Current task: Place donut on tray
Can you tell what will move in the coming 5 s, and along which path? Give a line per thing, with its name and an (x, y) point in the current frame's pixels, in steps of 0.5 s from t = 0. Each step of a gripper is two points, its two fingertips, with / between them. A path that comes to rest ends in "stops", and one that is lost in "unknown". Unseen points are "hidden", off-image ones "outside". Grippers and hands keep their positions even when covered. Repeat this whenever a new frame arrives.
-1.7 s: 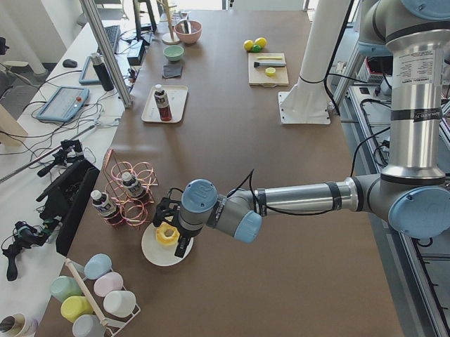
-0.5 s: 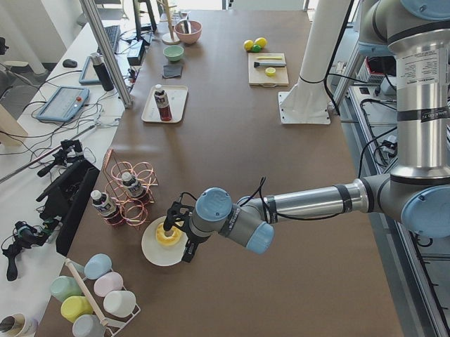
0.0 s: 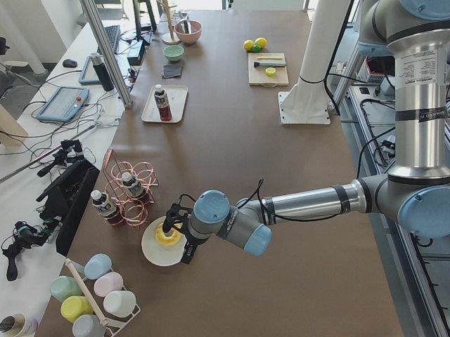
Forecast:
yellow donut: (167, 234) (167, 234) (168, 233) (168, 232) (169, 231) (169, 231) (169, 231) (169, 230) (173, 223) (179, 209) (185, 196)
round white plate: (167, 242) (167, 242) (167, 242) (167, 242) (167, 242) (167, 242) (168, 241) (168, 239) (172, 231) (178, 217) (185, 203)
robot's left gripper: (185, 256)/(195, 232) (184, 260)/(194, 236) (173, 265)/(182, 242) (171, 270)/(179, 246) (164, 272)/(170, 252) (156, 277)/(161, 258) (158, 271)/(163, 254) (161, 267)/(163, 260) (161, 263)/(161, 262) (173, 258)/(173, 258) (182, 235)/(182, 235)

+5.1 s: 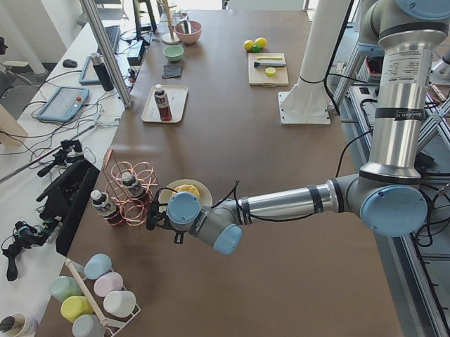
yellow donut: (186, 194) (194, 160) (202, 127) (209, 95) (217, 81) (221, 73) (223, 72) (224, 71) (224, 70) stops
round white plate: (186, 201) (194, 165) (201, 130) (209, 96) (218, 82) (223, 73) stops
robot's left gripper: (181, 229)/(181, 228) (187, 180)/(187, 180) (204, 142)/(204, 141) (213, 108)/(213, 108) (222, 92)/(222, 92) (228, 85)/(228, 85) (229, 85)/(229, 85) (230, 85)/(229, 84) (229, 85)/(229, 84) (230, 83)/(230, 83) (221, 88)/(222, 77)
robot's right gripper: (224, 7)/(223, 2) (220, 14)/(220, 10) (215, 28)/(218, 25) (223, 40)/(227, 38) (232, 57)/(236, 54) (237, 65)/(242, 62) (237, 65)/(242, 63) (237, 67)/(241, 66) stops

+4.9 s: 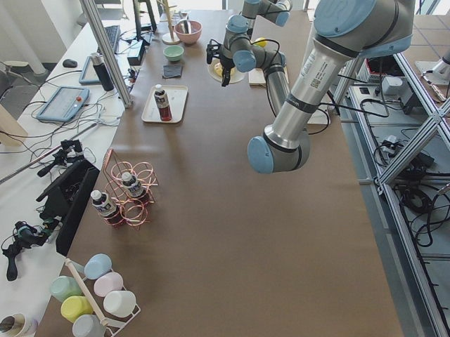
yellow donut: (223, 69) (200, 69) (178, 74) (165, 86) (167, 96) stops
round white plate: (226, 71) (201, 70) (177, 74) (163, 87) (165, 95) stops
robot's left gripper: (223, 87)/(223, 77) (209, 103)/(212, 87) (205, 110)/(209, 95) (205, 111)/(209, 96) (205, 112)/(209, 96) (199, 126)/(205, 110) (179, 166)/(190, 149) (170, 211)/(183, 190) (174, 237)/(187, 215) (183, 249)/(194, 226) (189, 248)/(198, 223)
robot's right gripper: (238, 67)/(238, 67) (222, 65)/(222, 65) (190, 73)/(191, 73) (178, 84)/(179, 84) (175, 87)/(182, 86) (176, 63)/(187, 59) (195, 31)/(201, 25) (216, 8)/(217, 0) outside stops

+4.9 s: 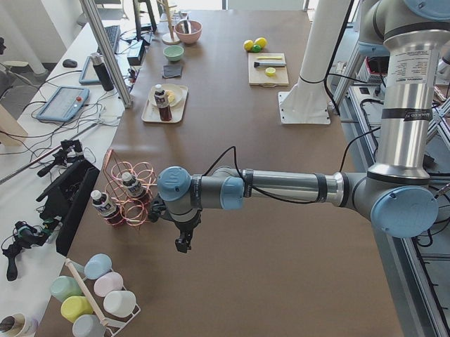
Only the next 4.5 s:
robot's left gripper: (188, 247)/(198, 223) (191, 249)/(200, 225) (192, 251)/(201, 226) (192, 251)/(201, 227) (192, 251)/(201, 226) (194, 252)/(203, 228) stops

